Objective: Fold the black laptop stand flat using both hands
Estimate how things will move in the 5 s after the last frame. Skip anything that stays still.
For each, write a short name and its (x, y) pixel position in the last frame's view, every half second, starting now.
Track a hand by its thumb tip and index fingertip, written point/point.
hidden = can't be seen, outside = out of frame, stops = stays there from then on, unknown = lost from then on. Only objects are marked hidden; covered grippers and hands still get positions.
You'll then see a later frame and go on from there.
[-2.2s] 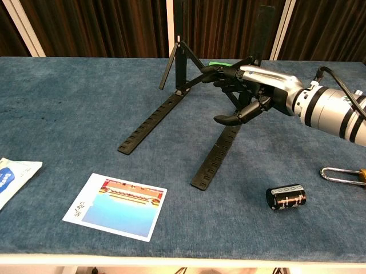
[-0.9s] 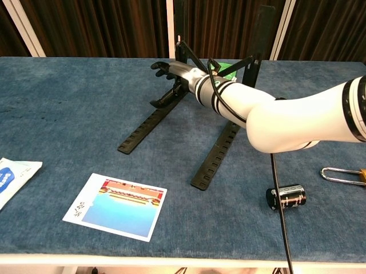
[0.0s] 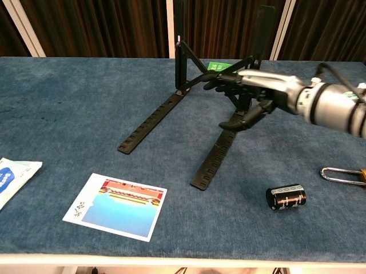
black folding laptop stand: (206, 98) (206, 98) (204, 99) (197, 110) (189, 129) (189, 129) (189, 129) (189, 129) (189, 129) (187, 129) (184, 132)
left robot hand: outside outside outside outside outside (85, 104)/(113, 51) (122, 105)/(144, 60) (133, 111)/(153, 69) (140, 114)/(160, 76) (144, 117)/(166, 83) (149, 122)/(173, 91)
right robot hand: (220, 124)/(202, 78) outside (312, 79)/(302, 18) (275, 117)/(253, 50) (282, 145)/(243, 77) (274, 164)/(232, 116) (258, 162)/(237, 134) (255, 147)/(247, 129) (242, 144)/(240, 128) (229, 144)/(231, 128) (221, 142)/(225, 128)

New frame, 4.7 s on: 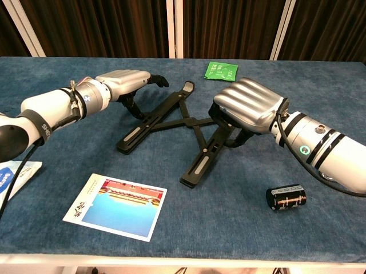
black folding laptop stand: (185, 130) (183, 134) (184, 138) (185, 139) (185, 139) (185, 139) (164, 141) (153, 143) stops
postcard with red building and blue sky: (116, 207) (116, 207) (116, 207) (116, 207) (116, 207) (116, 207) (114, 213) (111, 218) stops
left robot hand: (145, 118)/(168, 86) (152, 126)/(177, 97) (157, 133)/(179, 95) (140, 128)/(170, 82) (120, 130)/(157, 78) (112, 130)/(149, 77) (94, 131)/(131, 77) (71, 130)/(116, 84) (86, 142)/(150, 110) (118, 155)/(186, 136) (120, 151)/(186, 138)
right robot hand: (225, 143)/(229, 128) (217, 141)/(222, 127) (215, 141)/(218, 128) (265, 123)/(247, 91) (267, 113)/(242, 89) (242, 113)/(218, 94) (206, 109)/(184, 89) (197, 108)/(177, 72) outside outside outside

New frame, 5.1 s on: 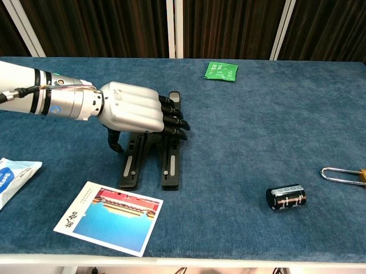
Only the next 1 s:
left robot hand: (121, 151)/(186, 139) (124, 148)/(171, 141) (129, 145)/(166, 141)

